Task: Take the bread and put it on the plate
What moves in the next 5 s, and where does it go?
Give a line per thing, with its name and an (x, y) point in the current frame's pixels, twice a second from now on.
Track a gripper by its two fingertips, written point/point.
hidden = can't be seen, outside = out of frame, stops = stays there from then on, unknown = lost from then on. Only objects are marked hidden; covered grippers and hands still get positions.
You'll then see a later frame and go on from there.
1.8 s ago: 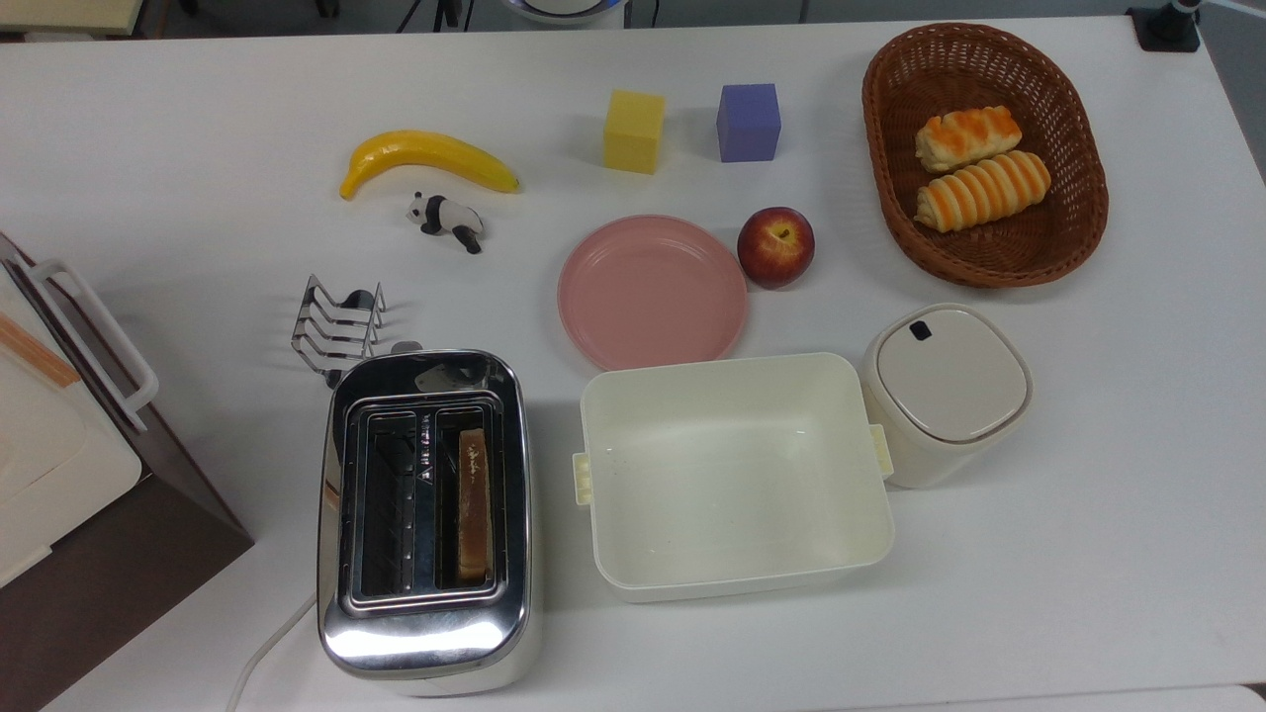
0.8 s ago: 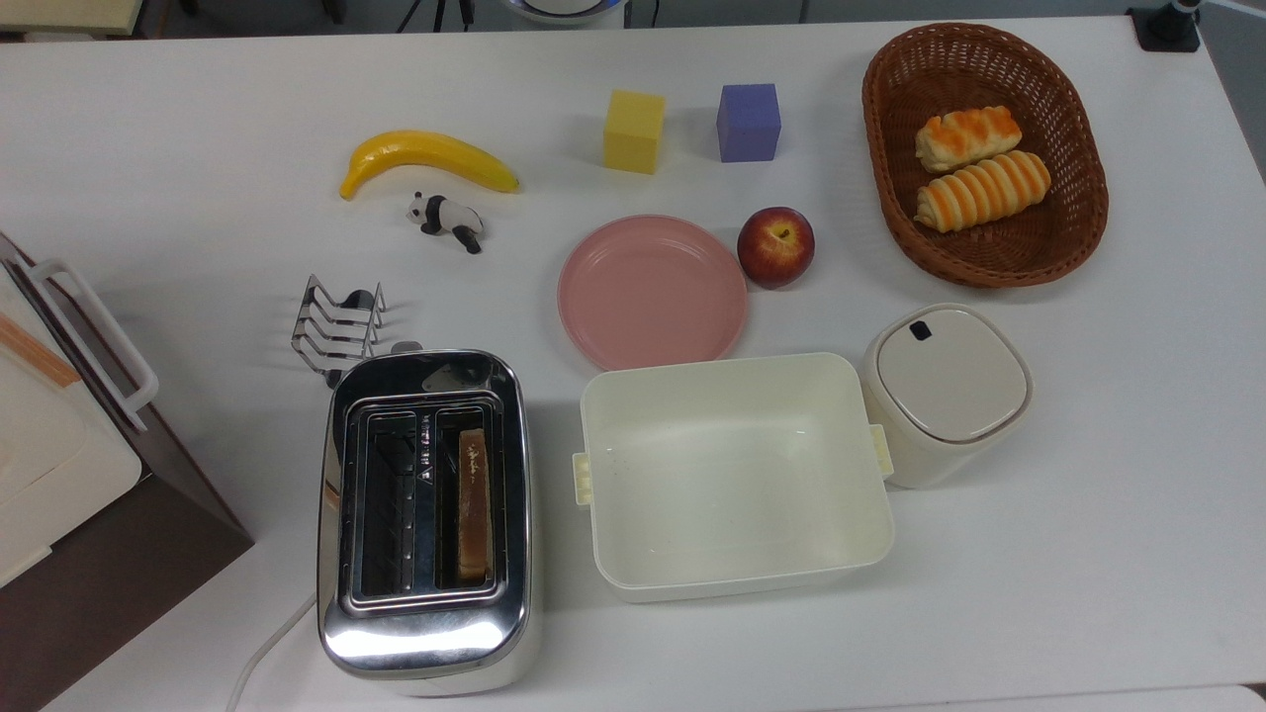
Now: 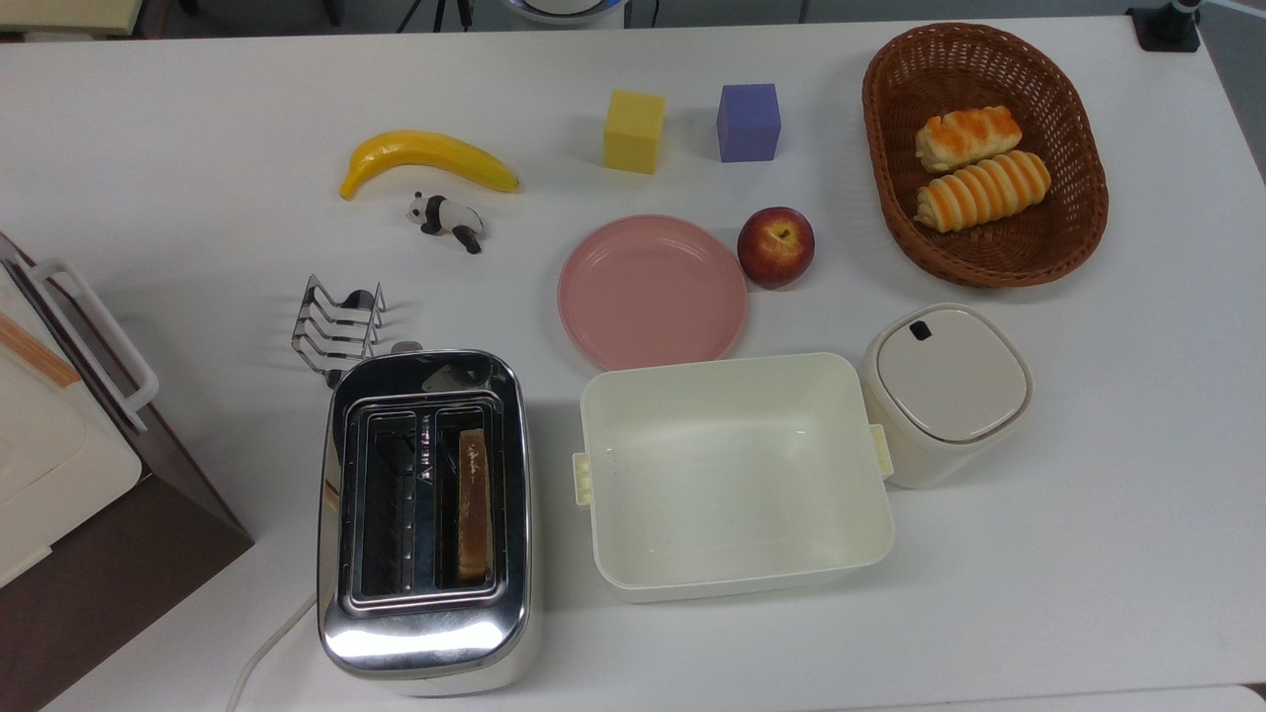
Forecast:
gripper: (344, 21)/(461, 21) (322, 102)/(444, 103) (336, 281)/(458, 280) (363, 302)/(482, 319) (360, 339)/(478, 359) (391, 349)/(508, 368) (384, 377)/(499, 397) (383, 399)/(500, 417) (386, 420)/(503, 436) (391, 432)/(508, 447) (402, 442)/(503, 454)

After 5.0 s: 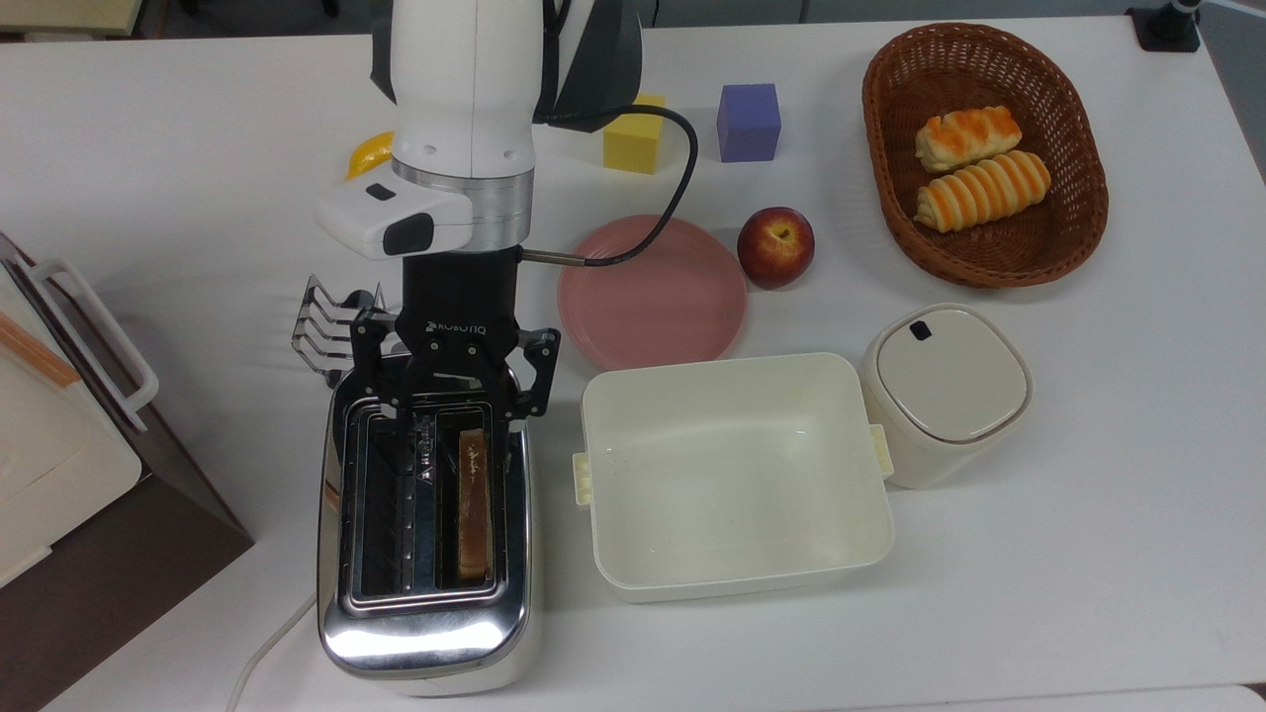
slice of bread: (475, 502) (459, 502) (438, 488) (425, 404) (491, 266) (566, 196) (588, 197) (594, 227) (601, 239) (612, 242) (608, 253)
gripper: (405, 444)/(501, 455) (443, 460)/(457, 462) (432, 449)/(444, 451) (403, 334)/(417, 337) (461, 202)/(473, 204) (558, 144)/(569, 145) (586, 163)/(596, 163) (591, 195)/(600, 195) (596, 209)/(606, 209) (608, 208)/(617, 208) (606, 228)/(615, 227)

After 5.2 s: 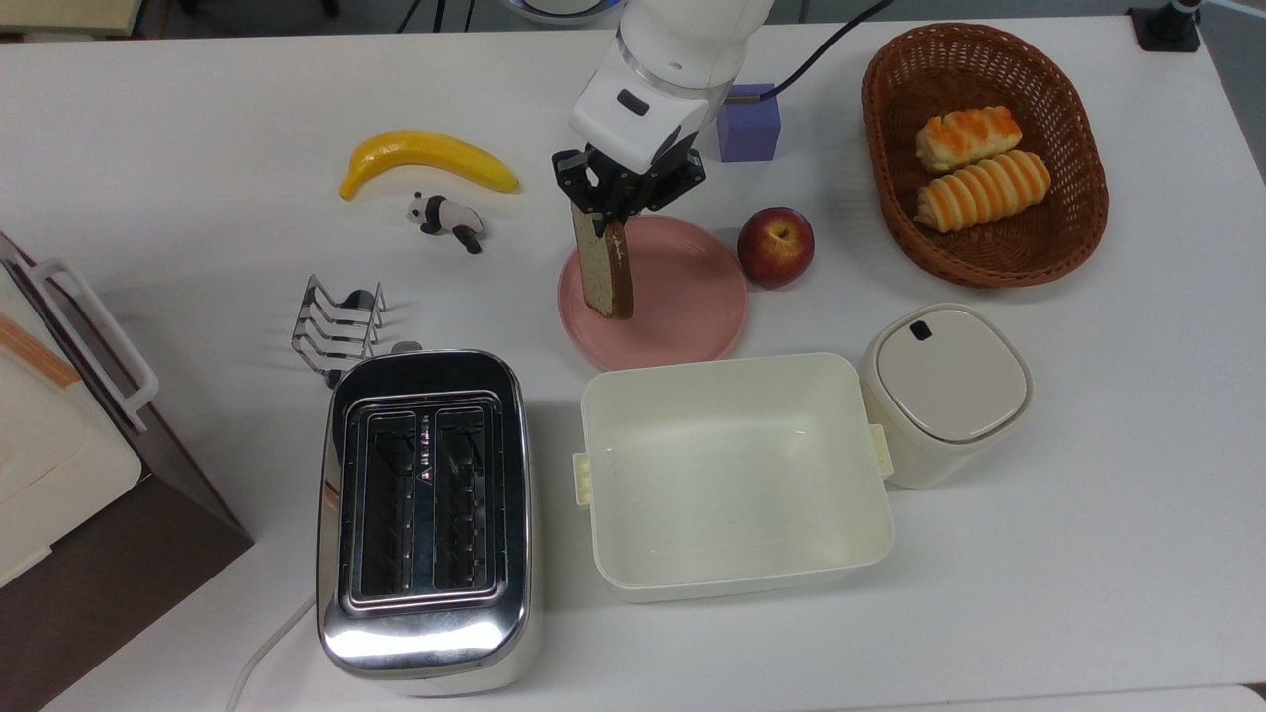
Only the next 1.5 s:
slice of bread: (603, 259) (601, 264) (640, 296) (661, 303)
gripper: (602, 229)/(612, 229) (595, 232)/(609, 232) (556, 226)/(641, 224) (554, 224)/(644, 223)

